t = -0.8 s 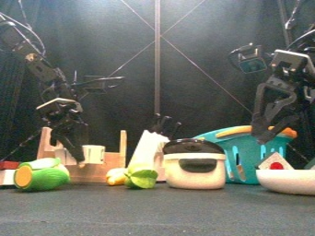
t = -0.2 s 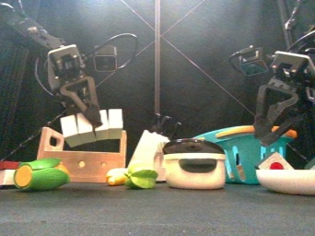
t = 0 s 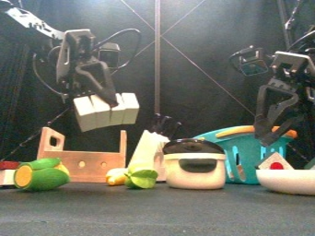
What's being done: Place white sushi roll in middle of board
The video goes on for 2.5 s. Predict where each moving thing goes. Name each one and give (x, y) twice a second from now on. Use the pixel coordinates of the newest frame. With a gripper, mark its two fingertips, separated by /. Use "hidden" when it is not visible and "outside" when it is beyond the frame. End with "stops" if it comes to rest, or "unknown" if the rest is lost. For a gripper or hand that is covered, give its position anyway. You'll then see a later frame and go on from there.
white sushi roll: (106, 112) (133, 105) (132, 116) (131, 126) (131, 140) (135, 169)
left gripper: (114, 106)/(111, 111) (146, 98)/(133, 103) (141, 113)/(134, 117) (137, 128)/(134, 131) (133, 145)/(136, 145) (131, 171)/(149, 165)
right gripper: (265, 146)/(258, 142) (267, 147)/(260, 143) (269, 148)/(261, 144) (270, 149)/(263, 144) stops

